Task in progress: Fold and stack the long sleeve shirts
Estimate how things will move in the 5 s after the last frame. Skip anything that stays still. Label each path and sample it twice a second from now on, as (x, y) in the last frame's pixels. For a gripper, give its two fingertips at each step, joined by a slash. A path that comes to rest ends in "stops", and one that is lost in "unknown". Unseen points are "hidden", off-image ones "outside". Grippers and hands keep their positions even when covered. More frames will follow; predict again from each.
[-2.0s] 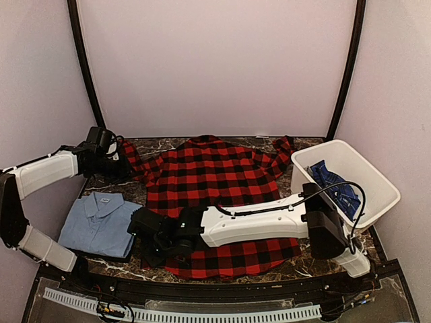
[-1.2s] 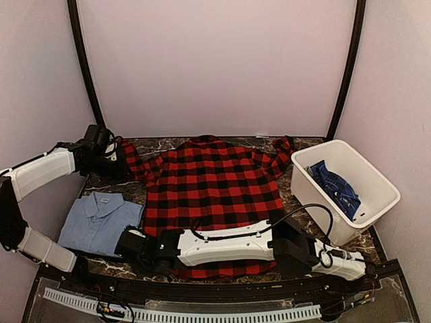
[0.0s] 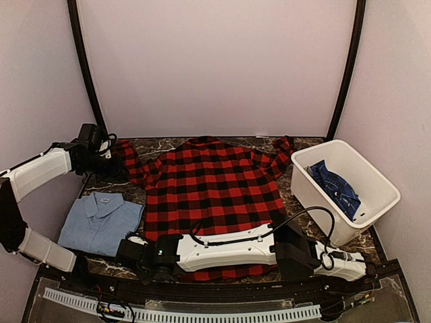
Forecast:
red and black plaid shirt: (213, 208) (213, 207) (213, 205) (214, 205) (214, 205) (214, 205) (217, 205) (220, 205) (224, 205) (229, 205) (230, 205)
robot's left gripper: (123, 176)/(129, 173) (122, 166)/(128, 163) (125, 153)/(131, 149) (125, 147)/(132, 144) (129, 148)/(137, 145) (134, 149)/(134, 149) (133, 138)/(133, 138) (145, 110)/(145, 110) (184, 101)/(184, 101) (206, 91)/(206, 91) (225, 109)/(225, 109)
robot's right gripper: (148, 266)/(149, 266) (149, 244)/(149, 244) (172, 239)/(172, 238) (172, 229)/(173, 229) (171, 233)/(172, 233) (172, 236)/(172, 236) (174, 232)/(174, 232) (191, 233)/(191, 233) (208, 244)/(208, 244) (210, 254)/(211, 254) (209, 256)/(209, 256)

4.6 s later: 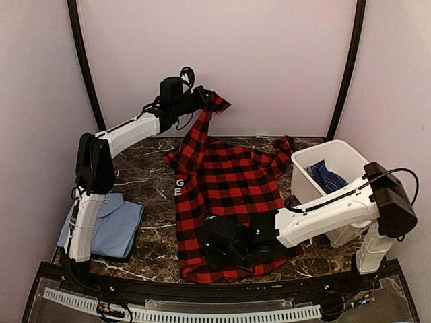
red and black plaid shirt: (230, 205) (230, 206) (230, 207) (232, 208) (233, 209) (233, 210) (233, 211) stops
robot's left gripper: (212, 94)/(212, 94) (227, 111)/(227, 111) (236, 111)/(236, 111) (247, 120)/(247, 120) (252, 119)/(252, 119) (255, 123)/(255, 123) (249, 141)/(249, 141) (227, 168)/(227, 168) (221, 183)/(221, 183) (221, 186)/(221, 186) (220, 188)/(220, 188)
robot's right gripper: (210, 254)/(210, 254) (209, 256)/(209, 256) (208, 260)/(208, 260) (208, 261)/(208, 260) (208, 262)/(208, 262) (201, 263)/(217, 257) (228, 204)/(250, 203) (248, 180)/(268, 183) (238, 179)/(254, 183) (235, 186)/(248, 191) (235, 186)/(245, 191)

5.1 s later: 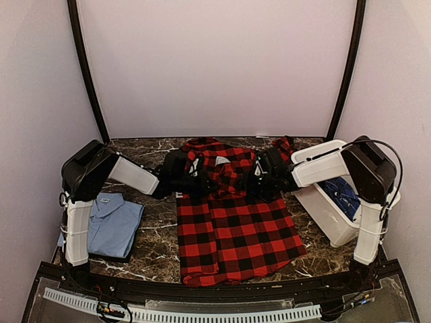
robot's left gripper: (220, 188)/(220, 188) (221, 189)/(221, 189) (217, 180)/(223, 175) (197, 164)/(202, 160) (200, 176)/(204, 172) (204, 182)/(208, 178) (208, 185)/(212, 182) (208, 184)/(211, 181) (197, 168)/(200, 164) (185, 178)/(188, 174) (185, 177)/(189, 174)
robot's right gripper: (235, 186)/(244, 191) (237, 183)/(237, 184) (251, 156)/(251, 156) (271, 127)/(271, 127) (280, 117)/(280, 117) (276, 123)/(277, 123) (272, 122)/(273, 121) (242, 136)/(242, 136) (208, 194)/(209, 194) (205, 226)/(205, 226) (211, 239)/(211, 239)

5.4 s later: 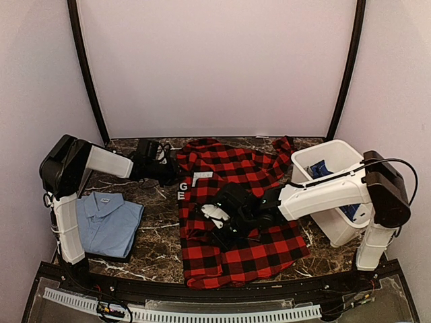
red and black plaid shirt: (235, 214) (235, 214) (235, 214) (235, 214) (235, 214) (225, 216) (216, 218) stops
robot's left gripper: (185, 177)/(189, 174) (186, 177)/(189, 174) (186, 178)/(189, 174) (190, 190)/(194, 187) (207, 223)/(211, 220) (192, 232)/(195, 229) (174, 228)/(178, 225) (191, 172)/(196, 169) (195, 170)/(199, 167) (196, 164)/(200, 161) (192, 150)/(196, 147)
robot's right gripper: (209, 244)/(209, 244) (207, 247)/(207, 246) (207, 251)/(212, 245) (219, 226)/(224, 224) (243, 208)/(249, 207) (245, 211)/(251, 210) (243, 217)/(249, 216) (241, 221)/(246, 220) (245, 216)/(251, 216) (250, 217)/(256, 217) (252, 217)/(258, 217)

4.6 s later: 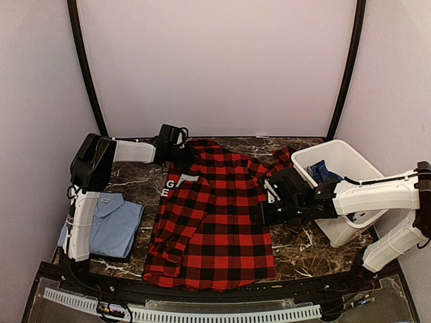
robot's left gripper: (196, 160)/(200, 157) (191, 151)/(195, 148) (191, 154)/(194, 151) (192, 138)/(197, 133) (195, 157)/(201, 152) (193, 188)/(197, 183) (174, 193)/(178, 188) stops
robot's right gripper: (250, 217)/(257, 217) (252, 218)/(259, 217) (256, 216)/(263, 216) (260, 196)/(270, 196) (256, 176)/(270, 177) (251, 179)/(266, 180) (253, 162)/(267, 162) (265, 154)/(279, 151) (279, 161)/(289, 158) (279, 156)/(280, 156) (253, 142)/(253, 142)

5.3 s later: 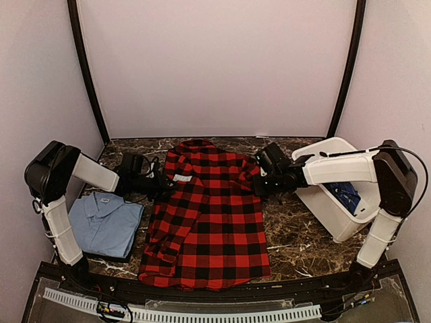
robot's left gripper: (175, 191)/(179, 186) (176, 188)/(180, 183) (175, 181)/(179, 175) (174, 181)/(179, 175) (178, 180)/(182, 174) (191, 176)/(196, 170) (201, 179)/(206, 173) (223, 176)/(229, 172) (231, 172)/(239, 170) (236, 175)/(241, 174) (237, 177)/(238, 177)
robot's right gripper: (258, 187)/(259, 187) (249, 186)/(266, 184) (226, 183)/(243, 177) (230, 189)/(242, 185) (240, 184)/(241, 184) (233, 153)/(234, 153) (251, 181)/(251, 181) (262, 184)/(263, 184) (263, 181)/(264, 181) stops

